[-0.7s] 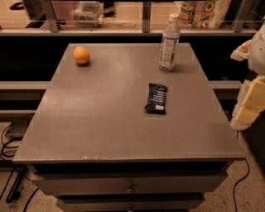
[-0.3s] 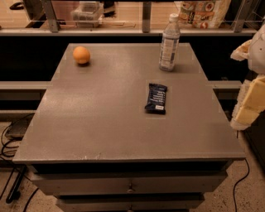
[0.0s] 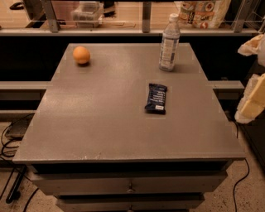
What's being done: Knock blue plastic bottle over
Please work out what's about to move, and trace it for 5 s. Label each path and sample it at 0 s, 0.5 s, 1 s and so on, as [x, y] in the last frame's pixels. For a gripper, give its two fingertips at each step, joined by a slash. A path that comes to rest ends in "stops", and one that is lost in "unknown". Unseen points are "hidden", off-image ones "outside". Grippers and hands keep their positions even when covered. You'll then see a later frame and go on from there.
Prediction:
robot gripper: [240, 119]/[240, 51] [228, 101]/[236, 40] [215, 90]/[229, 37] [202, 83]/[221, 38] [189, 73]/[212, 35] [175, 61]/[201, 29] [169, 57]/[196, 28] [165, 57]/[194, 30] [161, 54]/[190, 32] [157, 51]/[180, 34] [156, 46]/[163, 37]

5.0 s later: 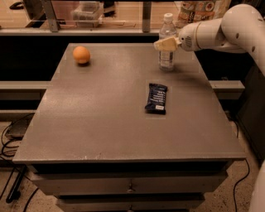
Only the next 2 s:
clear plastic bottle with blue label: [167, 43] [163, 39] [157, 41] [151, 47] [143, 54]
robot gripper: [156, 46]/[163, 37] [151, 43]/[157, 35] [147, 48]/[151, 40] [141, 56]/[145, 47] [134, 62]/[138, 53]

